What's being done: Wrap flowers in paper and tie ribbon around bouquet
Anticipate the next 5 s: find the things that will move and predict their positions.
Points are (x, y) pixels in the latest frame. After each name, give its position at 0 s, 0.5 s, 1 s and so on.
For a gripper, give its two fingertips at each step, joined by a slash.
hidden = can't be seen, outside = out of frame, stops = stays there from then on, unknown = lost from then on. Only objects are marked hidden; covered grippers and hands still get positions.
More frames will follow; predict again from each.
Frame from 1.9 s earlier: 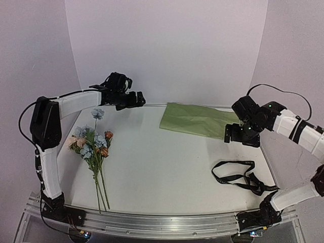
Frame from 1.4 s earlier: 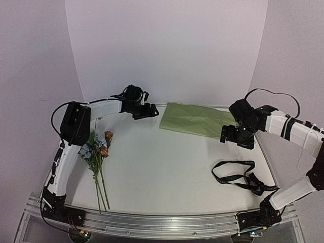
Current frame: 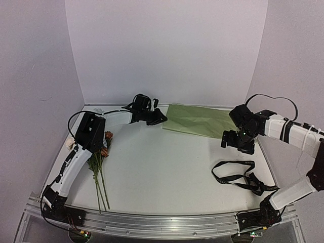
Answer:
green and tan wrapping paper: (203, 122) (197, 128) (195, 140) (197, 149) (197, 150) (197, 150) (190, 146) (176, 142) (171, 141) (169, 141) (167, 145)
black ribbon: (243, 178) (243, 178) (243, 178) (244, 181) (244, 181) (244, 181) (243, 178) (240, 174) stops
left gripper: (167, 120)/(167, 118) (154, 126)/(154, 124) (149, 144)/(149, 142) (147, 152)/(149, 148) (147, 146)/(150, 142) (149, 135)/(152, 133) (146, 135)/(148, 132) (136, 132)/(137, 130) (132, 132)/(134, 130) (133, 134)/(135, 133) (135, 136)/(138, 134)
right gripper: (222, 147)/(239, 151) (221, 148)/(239, 152) (220, 147)/(239, 154) (223, 150)/(240, 160) (229, 153)/(245, 166) (237, 157)/(252, 172) (236, 151)/(245, 159) (228, 144)/(232, 147) (223, 141)/(225, 143) (221, 140)/(222, 141) (218, 138)/(220, 140)

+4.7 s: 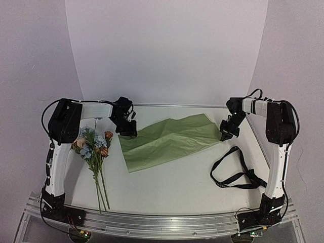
green and tan wrapping paper: (169, 142) (166, 148) (163, 155) (160, 161) (160, 161) (160, 162) (161, 162) (161, 162) (152, 154) (144, 146) (151, 155)
left gripper: (135, 136)/(137, 135) (135, 136)/(140, 134) (135, 136)/(142, 133) (136, 135)/(145, 133) (128, 149)/(139, 147) (134, 149)/(144, 147) (141, 148)/(144, 146) (142, 144)/(144, 142) (150, 134)/(152, 132) (159, 125)/(161, 123) (173, 140)/(175, 138)
right gripper: (220, 140)/(222, 141) (216, 137)/(218, 138) (211, 133)/(213, 135) (207, 130)/(208, 132) (207, 131)/(208, 133) (207, 131)/(208, 133) (206, 131)/(209, 134) (205, 131)/(211, 135) (207, 130)/(218, 137) (209, 129)/(225, 140) (208, 134)/(225, 144)

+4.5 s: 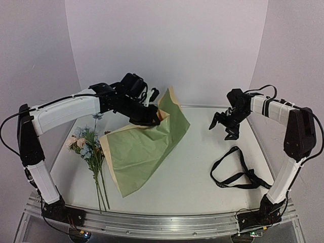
green and tan wrapping paper: (143, 145) (150, 154) (155, 159) (156, 158) (157, 161) (157, 164) (157, 165) (162, 159) (170, 150) stops
left gripper: (158, 125)/(160, 123) (172, 139)/(175, 137) (177, 151)/(180, 149) (168, 159)/(171, 157) (164, 158)/(168, 156) (165, 158)/(169, 156) (165, 158)/(169, 155) (154, 159)/(158, 156) (140, 160)/(143, 157) (133, 163)/(136, 160) (127, 165)/(130, 163)
right gripper: (209, 129)/(225, 140) (208, 134)/(225, 144) (207, 143)/(224, 152) (206, 159)/(222, 167) (198, 168)/(214, 176) (204, 169)/(219, 181) (191, 173)/(206, 184) (191, 169)/(201, 176) (199, 162)/(201, 165) (202, 164)/(204, 166) (204, 167)/(207, 169)

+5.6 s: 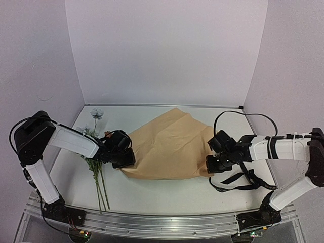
green and tan wrapping paper: (172, 149) (171, 153) (171, 157) (170, 161) stops
blue flower stem: (94, 148) (94, 148) (94, 148) (94, 148) (92, 149) (89, 149) (87, 150) (86, 131) (93, 119) (116, 115) (132, 112)
orange flower stem: (103, 157) (103, 158) (103, 158) (103, 158) (102, 159) (101, 159) (100, 159) (99, 141) (105, 128) (128, 123) (144, 119)
left gripper: (120, 168)/(123, 167) (113, 165)/(119, 160) (105, 162)/(115, 154) (98, 159)/(112, 148) (96, 163)/(108, 155) (95, 169)/(103, 164) (93, 175)/(98, 173) (92, 160)/(96, 159) (99, 147)/(103, 146) (121, 140)/(125, 139) (136, 135)/(140, 134)
right gripper: (208, 171)/(210, 173) (207, 169)/(214, 170) (206, 167)/(219, 168) (205, 166)/(223, 165) (202, 166)/(220, 166) (197, 166)/(216, 167) (193, 167)/(211, 168) (201, 159)/(218, 161) (212, 156)/(229, 160) (221, 160)/(236, 165) (223, 159)/(233, 166)

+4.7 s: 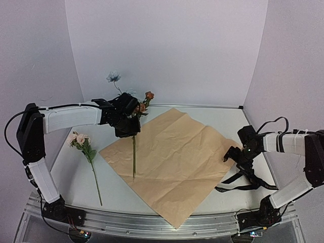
green and tan wrapping paper: (170, 162) (167, 162) (162, 161) (159, 160) stops
blue flower stem: (128, 112) (135, 112) (146, 110) (161, 118) (162, 125) stops
orange flower stem: (140, 120) (147, 119) (157, 116) (173, 126) (176, 132) stops
pink flower stem: (85, 152) (85, 152) (85, 152) (85, 152) (85, 152) (85, 152) (85, 152) (85, 152) (85, 152) (88, 136) (119, 116)
left gripper: (132, 136)/(136, 135) (139, 135)/(143, 134) (150, 131)/(154, 130) (163, 139)/(168, 137) (155, 142)/(164, 139) (122, 147)/(138, 141) (97, 155)/(116, 146) (82, 167)/(98, 159) (87, 166)/(94, 162) (90, 149)/(94, 148) (118, 128)/(122, 127)
right gripper: (224, 161)/(237, 167) (223, 158)/(229, 165) (219, 159)/(223, 162) (216, 158)/(219, 160) (216, 159)/(219, 161) (215, 159)/(220, 161) (214, 158)/(221, 162) (212, 156)/(222, 162) stops

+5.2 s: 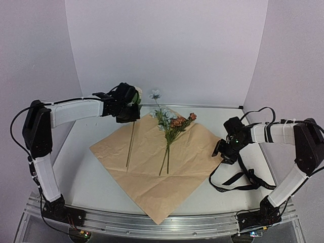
pink flower stem: (134, 110) (152, 116) (158, 121) (159, 123) stops
left gripper: (132, 121)/(136, 120) (151, 128)/(155, 127) (158, 132)/(162, 131) (156, 133)/(165, 130) (150, 131)/(164, 126) (139, 141)/(151, 136) (126, 154)/(136, 149) (126, 162)/(133, 155) (131, 185)/(143, 175) (150, 218)/(151, 198) (154, 222)/(160, 213)
right gripper: (212, 156)/(222, 162) (213, 156)/(224, 162) (212, 156)/(223, 162) (211, 157)/(223, 162) (209, 157)/(223, 162) (199, 172)/(209, 177) (187, 189)/(191, 197) (180, 189)/(185, 198) (185, 186)/(187, 191) (189, 183)/(189, 188) (191, 182)/(191, 187)

